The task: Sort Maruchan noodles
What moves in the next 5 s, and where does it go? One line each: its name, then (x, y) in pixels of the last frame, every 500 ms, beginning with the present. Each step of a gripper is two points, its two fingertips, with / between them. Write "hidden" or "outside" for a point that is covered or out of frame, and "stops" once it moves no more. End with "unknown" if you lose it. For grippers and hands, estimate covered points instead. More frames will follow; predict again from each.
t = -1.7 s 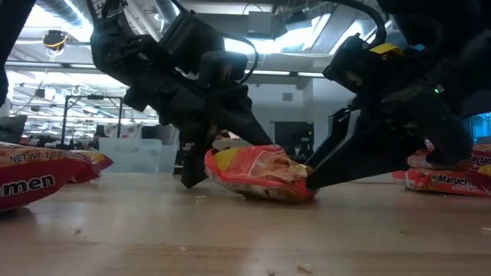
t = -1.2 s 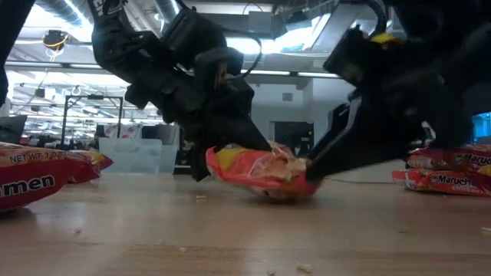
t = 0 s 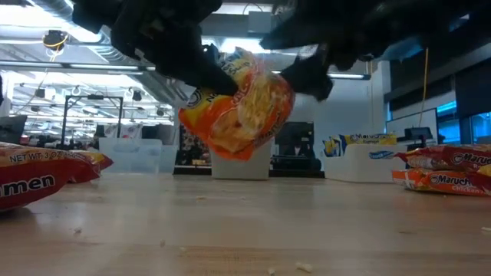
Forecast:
orange chicken ramen packet: (237, 106) (238, 103) (251, 100) (266, 77) (265, 40) (254, 18) (246, 20) (234, 24) (232, 32) (232, 42) (230, 50)
robot's left gripper: (243, 94)/(237, 91) (245, 89)/(239, 87) (226, 78)/(221, 73) (205, 52)/(200, 37) (213, 59)/(213, 35) (235, 50)/(237, 18) (239, 43)/(240, 11) (240, 34)/(240, 17) (239, 35)/(239, 22) (229, 68)/(228, 61) (226, 75)/(226, 69)
robot's right gripper: (258, 53)/(260, 91) (236, 99)/(239, 118) (248, 113)/(249, 120) (266, 78)/(266, 86) (262, 41)/(262, 49) (246, 13)/(247, 21) (239, 0)/(239, 10) (223, 2)/(225, 11) outside/(231, 10) outside/(257, 5) (229, 4)/(233, 28)

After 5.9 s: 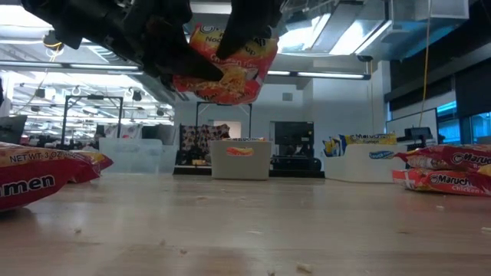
orange chicken ramen packet: (228, 63) (229, 64) (262, 71) (251, 94) (248, 118) (246, 142) (243, 157) (241, 157) stops
robot's left gripper: (224, 81)/(223, 76) (221, 79)/(221, 72) (189, 56)/(185, 45) (170, 82)/(163, 69) (174, 85)/(168, 75) (174, 86)/(170, 76) (174, 87)/(170, 76) (173, 90)/(168, 80) (173, 90)/(168, 81) (174, 86)/(170, 74) (176, 79)/(171, 66)
robot's right gripper: (223, 60)/(226, 67) (228, 58)/(229, 63) (260, 68)/(260, 69) (248, 91)/(250, 90) (247, 126)/(249, 126) (244, 147)/(245, 147) (239, 152)/(241, 151) (239, 141)/(242, 136) (233, 137)/(237, 132) (264, 72)/(263, 76) (350, 90)/(342, 98)

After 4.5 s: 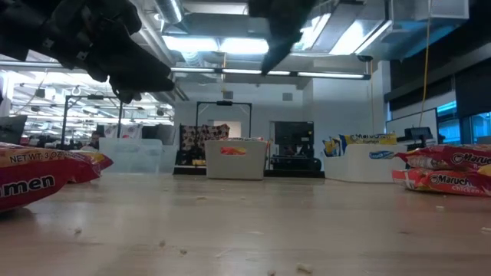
orange chicken ramen packet: (447, 181) (447, 181) (447, 181) (447, 181) (447, 181) (447, 181) (447, 181) (447, 181) (447, 181) (430, 172) (347, 137)
dark red roast beef ramen packet: (454, 159) (454, 159) (454, 159) (454, 159) (454, 159) (454, 159) (454, 159) (454, 159) (455, 158) (453, 160) (438, 177)
robot's left gripper: (174, 86)/(170, 74) (176, 79)/(171, 66) (213, 77)/(210, 64) (226, 118)/(226, 111) (225, 118)/(223, 112) (222, 115)/(219, 109) (224, 117)/(222, 111) stops
robot's right gripper: (264, 72)/(263, 76) (350, 90)/(342, 98) (397, 71)/(379, 82) (433, 117)/(425, 120) (418, 115)/(418, 123) (382, 111)/(371, 120) (435, 143)/(415, 141) (441, 187)/(408, 172) (435, 190)/(423, 184) (408, 171)/(407, 171) (330, 86)/(330, 86)

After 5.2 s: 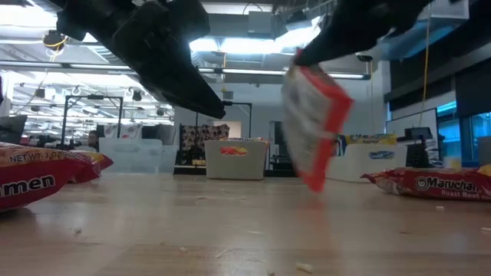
orange chicken ramen packet: (314, 123) (282, 107) (250, 92) (279, 121) (241, 170) (228, 180) (228, 177) (230, 172) (231, 163) (231, 155) (229, 139)
robot's left gripper: (224, 116)/(223, 110) (224, 95)/(224, 87) (224, 92)/(231, 88) (215, 103)/(217, 98) (198, 115)/(197, 111) (200, 118)/(198, 108) (199, 146)/(195, 141) (190, 190)/(185, 204) (192, 187)/(188, 201) (189, 150)/(178, 152) (197, 81)/(192, 65)
robot's right gripper: (294, 66)/(294, 66) (262, 55)/(262, 55) (253, 45)/(253, 45) (258, 71)/(258, 71) (207, 104)/(209, 105) (280, 120)/(275, 126) (270, 145)/(276, 165) (249, 155)/(264, 191) (232, 145)/(246, 187) (238, 147)/(242, 165) (249, 115)/(249, 131)

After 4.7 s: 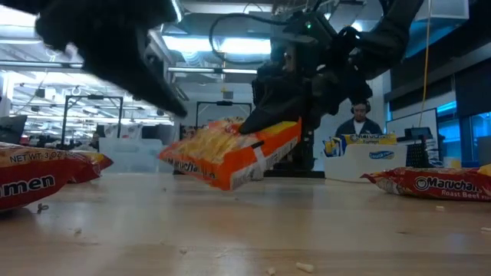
orange chicken ramen packet: (232, 152) (227, 130) (222, 108) (219, 102) (218, 83) (217, 57) (217, 40) (217, 37) (223, 67) (223, 78) (223, 78)
robot's left gripper: (186, 117)/(175, 112) (202, 92)/(203, 72) (229, 77)/(227, 31) (228, 106)/(225, 80) (227, 98)/(224, 85) (219, 60)/(216, 46) (229, 38)/(228, 24) (229, 41)/(227, 23) (199, 46)/(192, 14) (232, 70)/(228, 38) (231, 97)/(228, 75)
robot's right gripper: (242, 133)/(244, 150) (244, 110)/(243, 121) (241, 101)/(239, 107) (232, 89)/(231, 98) (264, 87)/(257, 102) (265, 84)/(261, 102) (232, 34)/(234, 57) (224, 47)/(226, 55) (230, 79)/(231, 85) (232, 90)/(233, 96) (231, 88)/(232, 95)

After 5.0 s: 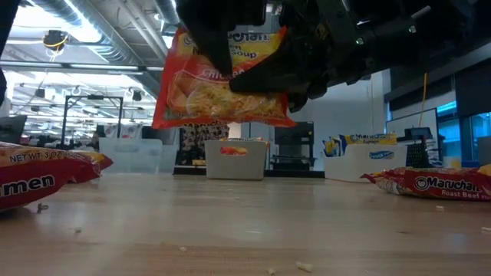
orange chicken ramen packet: (223, 78) (228, 78) (224, 63) (241, 71) (242, 98) (243, 115) (237, 131) (234, 150) stops
robot's left gripper: (231, 97)/(228, 75) (232, 94)/(230, 84) (223, 65)/(221, 60) (246, 75)/(246, 76) (244, 108)/(244, 108) (250, 117)/(250, 116) (237, 135)/(236, 135) (231, 160)/(230, 160) (232, 160)/(232, 162) (233, 147)/(233, 150) (235, 147)/(234, 149)
robot's right gripper: (231, 88)/(232, 95) (231, 84)/(233, 96) (296, 58)/(293, 82) (286, 100)/(289, 114) (285, 101)/(289, 112) (285, 106)/(290, 115) (284, 118)/(289, 124) (283, 116)/(288, 123) (285, 116)/(288, 124) (284, 112)/(286, 122) (285, 111)/(286, 122)

